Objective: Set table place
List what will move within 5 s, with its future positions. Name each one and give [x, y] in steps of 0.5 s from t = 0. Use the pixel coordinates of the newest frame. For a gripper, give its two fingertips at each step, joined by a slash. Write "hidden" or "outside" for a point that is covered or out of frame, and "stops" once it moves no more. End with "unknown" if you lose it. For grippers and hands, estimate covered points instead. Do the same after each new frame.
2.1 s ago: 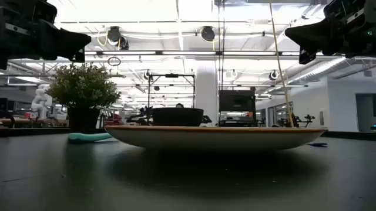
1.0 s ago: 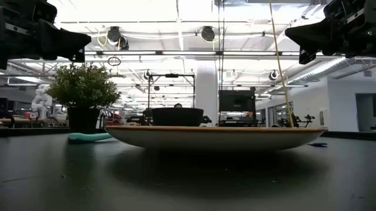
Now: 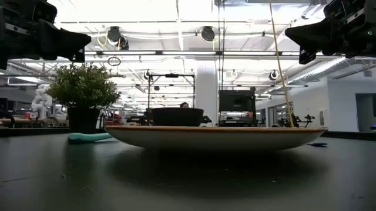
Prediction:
left gripper: [90, 38]/[90, 41] [90, 38]/[90, 41] [90, 38]/[90, 41] [90, 38]/[90, 41] [90, 38]/[90, 41] [90, 35]/[90, 38] [90, 31]/[91, 35] [91, 32]/[91, 36] [91, 32]/[92, 36] [91, 29]/[91, 32] [91, 27]/[92, 31]
right gripper: [286, 30]/[286, 33] [286, 30]/[286, 33] [286, 30]/[286, 33] [286, 30]/[286, 33] [286, 30]/[286, 33] [286, 30]/[286, 33] [285, 31]/[285, 34] [284, 33]/[284, 36] [283, 35]/[283, 38] [277, 41]/[277, 43] [261, 49]/[261, 51]

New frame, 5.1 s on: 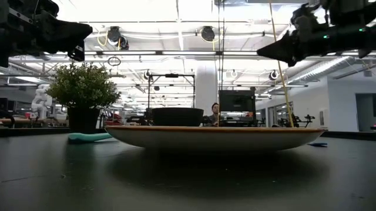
left gripper: [91, 27]/[92, 30] [91, 27]/[92, 31] [91, 28]/[92, 32] [92, 31]/[93, 34] [94, 34]/[94, 37] [95, 36]/[95, 40] [97, 37]/[97, 41] stops
right gripper: [257, 51]/[258, 53] [233, 63]/[234, 65] [212, 73]/[213, 75] [201, 72]/[201, 74] [198, 69]/[199, 71] [196, 67]/[197, 69] [194, 65]/[195, 66] [188, 72]/[190, 73] [186, 87]/[188, 89] [192, 96]/[195, 97] [193, 105]/[197, 106]

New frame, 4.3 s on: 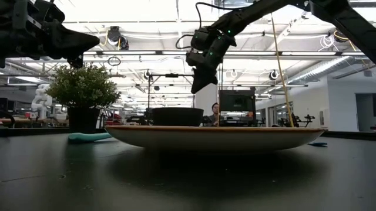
gray ribbed bowl: [177, 120] [177, 120] [177, 120] [177, 120] [177, 120] [177, 120] [177, 120] [178, 120] [179, 120] [182, 120] [183, 112]
right gripper: [192, 92]/[194, 93] [192, 101]/[196, 102] [193, 111]/[198, 111] [192, 114]/[199, 114] [190, 115]/[200, 114] [189, 115]/[200, 114] [188, 114]/[199, 114] [188, 114]/[198, 114] [189, 114]/[196, 114] [189, 113]/[192, 113] [188, 104]/[190, 104]

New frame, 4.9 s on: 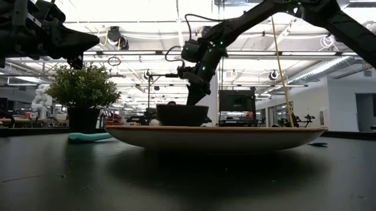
gray ribbed bowl: [182, 118] [184, 89] [186, 61] [193, 41] [206, 32] [218, 23] [223, 21] [221, 36] [226, 60] [226, 75] [219, 83]
right gripper: [187, 110]/[190, 110] [188, 80]/[191, 80] [189, 50]/[192, 51] [194, 29]/[197, 30] [205, 21]/[209, 22] [216, 13]/[220, 15] [220, 11]/[224, 12] [217, 27]/[221, 28] [220, 51]/[224, 52] [221, 67]/[225, 68] [218, 75]/[222, 75]

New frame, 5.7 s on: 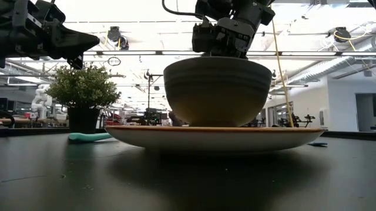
gray ribbed bowl: [217, 92] [219, 101] [219, 100] [226, 97] [226, 97] [226, 97] [226, 95] [227, 106] stops
right gripper: [217, 82]/[222, 83] [221, 88]/[225, 88] [222, 88]/[226, 89] [224, 87]/[229, 87] [224, 87]/[229, 87] [224, 87]/[229, 87] [224, 87]/[230, 88] [225, 86]/[231, 90] [218, 79]/[225, 83] [216, 45]/[229, 54] [229, 30]/[241, 39]

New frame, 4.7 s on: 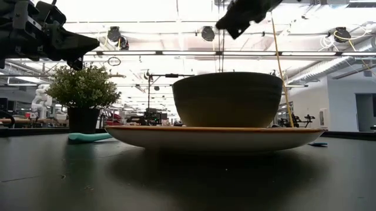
right gripper: [217, 25]/[233, 37] [237, 33]/[247, 41] [256, 41]/[260, 45] [266, 42]/[267, 45] [273, 39]/[274, 42] [277, 37]/[277, 40] [277, 36]/[277, 39] stops

